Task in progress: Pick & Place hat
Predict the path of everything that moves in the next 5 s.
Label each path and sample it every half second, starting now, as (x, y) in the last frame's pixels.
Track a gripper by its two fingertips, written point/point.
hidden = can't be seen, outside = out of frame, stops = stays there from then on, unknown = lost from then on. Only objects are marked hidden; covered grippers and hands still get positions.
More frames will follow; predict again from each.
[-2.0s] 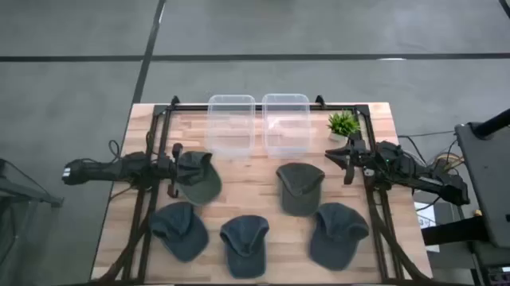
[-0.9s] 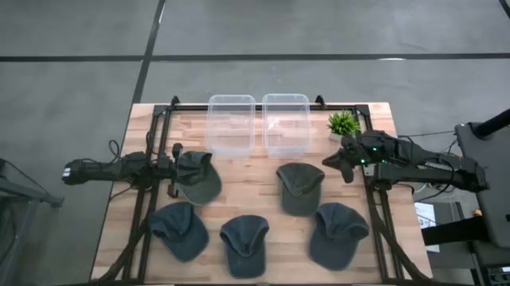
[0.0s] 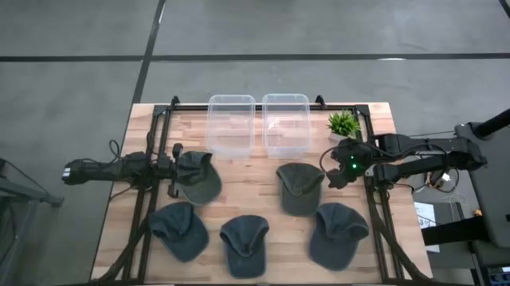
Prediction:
dark green cap: (300, 188) (300, 188) (300, 188) (300, 188) (300, 188) (301, 188) (301, 190) (297, 191) (294, 178) (292, 141) (298, 106)
robot's right gripper: (329, 188)/(330, 187) (326, 188)/(332, 187) (318, 185)/(325, 185) (318, 190)/(325, 189) (314, 192)/(321, 191) (313, 192)/(318, 191) (316, 192)/(316, 192) (311, 189)/(311, 189) (305, 182)/(305, 182) (312, 144)/(312, 144) (315, 110)/(315, 110)

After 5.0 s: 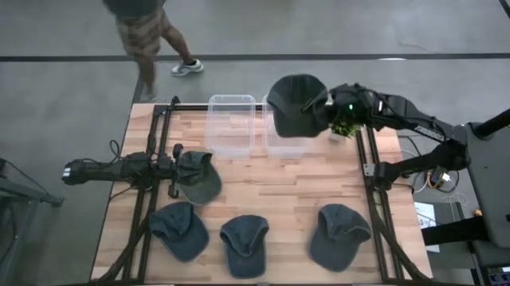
dark green cap: (298, 106) (287, 106) (287, 110) (286, 114) (286, 118) (287, 121) (286, 128) stops
robot's left gripper: (201, 170)/(201, 173) (201, 170)/(201, 173) (201, 170)/(201, 173) (201, 171)/(201, 173) (201, 171)/(201, 173) (201, 170)/(201, 173) (201, 170)/(201, 173) (200, 173)/(199, 176) (198, 173)/(197, 175) (205, 172)/(204, 174) (215, 173)/(214, 175)
robot's right gripper: (315, 110)/(315, 110) (302, 109)/(302, 109) (298, 116)/(299, 116) (301, 120)/(301, 120) (299, 120)/(303, 120) (301, 120)/(304, 120) (298, 120)/(300, 119) (287, 150)/(287, 147) (311, 143)/(311, 141) (320, 149)/(320, 147) (323, 150)/(322, 148)

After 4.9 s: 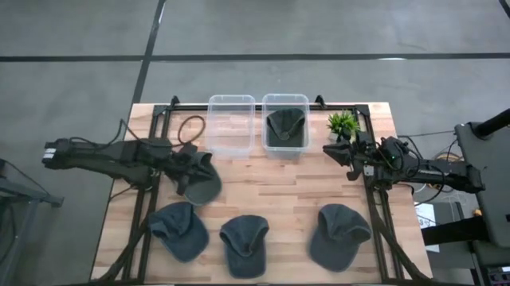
robot's left gripper: (213, 174)/(213, 176) (215, 177)/(215, 178) (206, 199)/(207, 199) (192, 196)/(194, 196) (184, 195)/(186, 195) (180, 194)/(183, 193) (182, 193)/(184, 193) (181, 192)/(183, 192) (177, 193)/(183, 192) (178, 194)/(185, 192) (181, 192)/(187, 190)

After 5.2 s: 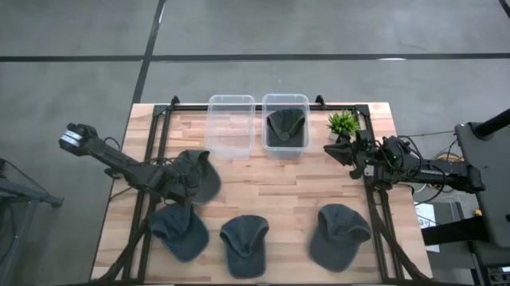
dark green cap: (197, 176) (202, 176) (210, 165) (218, 153) (226, 141) (247, 135) (252, 133) (249, 130) (249, 128) (254, 128) (257, 131)
robot's left gripper: (183, 191)/(189, 189) (194, 189)/(194, 189) (187, 185)/(187, 185) (186, 161)/(186, 161) (211, 153)/(211, 153) (231, 147)/(231, 147) (234, 145)/(234, 145) (234, 143)/(234, 143) (234, 141)/(234, 141) (235, 141)/(235, 141) (238, 144)/(238, 144)
robot's right gripper: (324, 149)/(324, 147) (324, 149)/(324, 147) (324, 149)/(324, 147) (324, 149)/(324, 147) (321, 147)/(319, 144) (300, 150)/(298, 143) (285, 151)/(282, 145) (277, 148)/(275, 142) (275, 145)/(275, 139) (275, 144)/(276, 138) (275, 139)/(276, 134)

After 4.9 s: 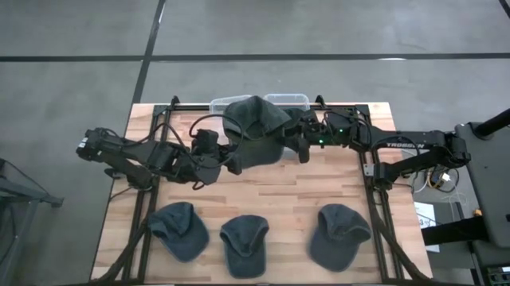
dark green cap: (257, 131) (257, 132) (260, 129) (274, 115) (281, 113) (287, 116) (284, 119) (284, 121) stops
robot's left gripper: (238, 144)/(238, 144) (239, 145)/(239, 145) (235, 144)/(238, 145) (211, 137)/(215, 140) (191, 131)/(195, 133) (185, 133)/(188, 135) (187, 141)/(189, 143) (188, 144)/(190, 146) stops
robot's right gripper: (275, 138)/(276, 132) (276, 138)/(276, 138) (277, 135)/(277, 135) (298, 118)/(298, 118) (300, 117)/(300, 117) (303, 122)/(303, 122) (300, 126)/(300, 126) (299, 125)/(301, 125) (301, 114)/(304, 114) (292, 116)/(294, 115) (294, 122)/(295, 122)

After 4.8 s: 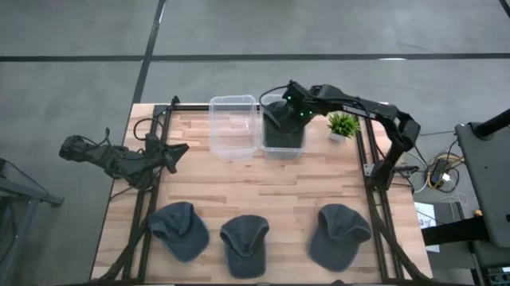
robot's left gripper: (189, 147)/(191, 149) (189, 147)/(191, 149) (189, 147)/(191, 149) (189, 147)/(191, 149) (191, 148)/(193, 150) (194, 150)/(195, 151) (195, 150)/(197, 152) (196, 152)/(198, 153) stops
robot's right gripper: (294, 121)/(295, 120) (295, 122)/(296, 122) (293, 124)/(294, 124) (311, 122)/(311, 121) (328, 170)/(329, 169) (341, 202)/(342, 201) (343, 213)/(344, 212) (339, 211)/(341, 209) (325, 224)/(326, 218) (323, 232)/(321, 225) (322, 232)/(318, 226)

